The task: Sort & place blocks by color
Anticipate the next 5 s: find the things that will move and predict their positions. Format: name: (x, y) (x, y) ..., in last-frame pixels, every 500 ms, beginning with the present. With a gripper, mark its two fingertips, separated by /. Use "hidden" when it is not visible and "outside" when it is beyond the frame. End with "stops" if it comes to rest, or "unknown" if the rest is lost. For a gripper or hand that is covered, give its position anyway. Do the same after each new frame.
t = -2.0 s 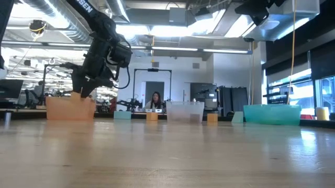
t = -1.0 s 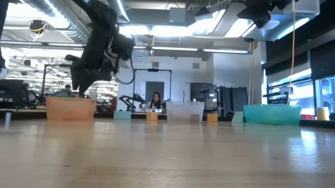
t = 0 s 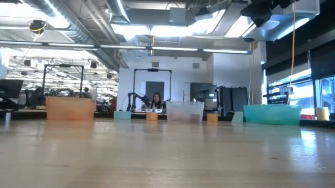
flat orange block: hidden hidden hidden hidden hidden hidden (20, 57) (60, 51) (81, 62) (79, 72) hidden
robot's left gripper: outside outside outside outside outside outside (1, 70)/(1, 71) (59, 50)/(66, 52) (82, 62)/(88, 63) (80, 74)/(86, 76) (76, 78)/(84, 81)
robot's right gripper: (251, 2)/(242, 14) (251, 2)/(242, 14) (246, 3)/(238, 15) (245, 2)/(238, 14) (246, 3)/(238, 14) (246, 3)/(238, 14) (239, 14)/(235, 22) (233, 26)/(231, 33) (230, 34)/(228, 40) stops

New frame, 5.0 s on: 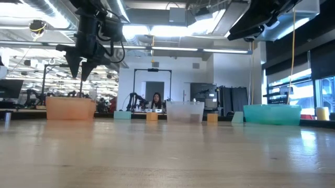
robot's left gripper: (76, 78)/(84, 81) (91, 75)/(97, 77) (108, 67)/(114, 67) (103, 59)/(108, 56) (100, 55)/(105, 52) stops
robot's right gripper: (230, 34)/(228, 39) (223, 37)/(226, 43) (214, 47)/(220, 51) (211, 72)/(216, 74) (211, 96)/(216, 98) (209, 107)/(213, 108) (210, 108)/(214, 108) (210, 108)/(215, 108) (210, 108)/(214, 108) (210, 114)/(214, 114) (213, 122)/(217, 122)

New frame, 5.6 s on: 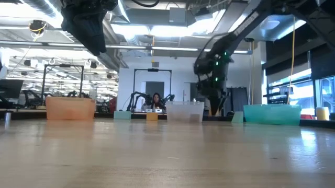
orange cube: (214, 111) (209, 68) (210, 6) (205, 0) (200, 0) (198, 2) (199, 3) (199, 1) (198, 0) (192, 4) (161, 10)
robot's left gripper: (100, 55)/(104, 52) (104, 53)/(103, 52) (143, 9)/(134, 10) outside outside outside outside outside outside outside/(199, 3) (166, 10)/(165, 13)
robot's right gripper: (213, 115)/(215, 115) (209, 72)/(210, 74) (215, 1)/(209, 15) outside/(204, 1) outside/(199, 2) outside/(197, 7) outside/(198, 9) outside/(198, 5) outside/(198, 4) outside/(194, 11) (193, 17)/(188, 29)

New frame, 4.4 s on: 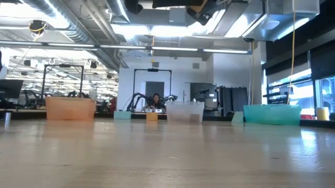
orange cube: (197, 3) (173, 6) (113, 25) (87, 59) (77, 75) hidden hidden hidden hidden hidden hidden
robot's left gripper: outside (178, 8)/(177, 12) (122, 26)/(124, 28) (88, 58)/(94, 60) (74, 85)/(81, 87) (68, 92)/(77, 95) (115, 76)/(121, 76) (126, 93)/(125, 95) (125, 102)/(124, 105) (127, 102)/(127, 104) (124, 112)/(124, 115)
robot's right gripper: outside/(195, 9) (197, 11)/(189, 26) (197, 35)/(198, 40) (208, 41)/(209, 46) (208, 42)/(209, 46) (208, 42)/(209, 46) (208, 41)/(209, 46) (209, 45)/(211, 50) (209, 47)/(210, 51) stops

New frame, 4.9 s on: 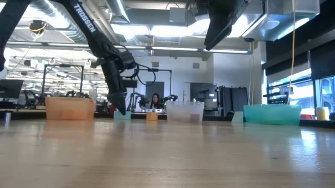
teal rectangular block: (122, 115) (122, 115) (120, 115) (122, 89) (123, 63) (128, 38) (131, 26) (134, 18) (136, 17) (138, 19) (155, 35)
robot's left gripper: (126, 111)/(125, 113) (124, 113)/(123, 115) (119, 120)/(118, 121) (120, 108)/(119, 108) (129, 69)/(126, 65) (131, 45)/(125, 36) (132, 35)/(125, 25) (141, 25)/(134, 14) (143, 23)/(135, 12) (146, 27)/(137, 15) (152, 35)/(143, 26)
robot's right gripper: (206, 46)/(208, 50) (206, 46)/(208, 50) (206, 46)/(208, 50) (209, 44)/(205, 48) (184, 36)/(174, 34) (157, 32)/(147, 23) (147, 27)/(140, 16) (145, 23)/(137, 13) (142, 18)/(137, 11) (142, 18)/(138, 13) (154, 32)/(150, 28)

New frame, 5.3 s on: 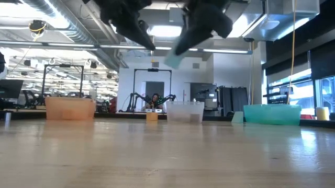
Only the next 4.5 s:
teal rectangular block: (175, 54) (217, 54) (250, 66) (261, 88) hidden hidden hidden hidden hidden hidden
robot's right gripper: (177, 53)/(175, 50) (215, 55)/(219, 52) (246, 67)/(250, 64) (261, 90)/(265, 87) (262, 104)/(268, 101) (247, 101)/(255, 99) (238, 100)/(235, 97) (244, 112)/(235, 109) (240, 113)/(229, 110) (246, 123)/(234, 121)

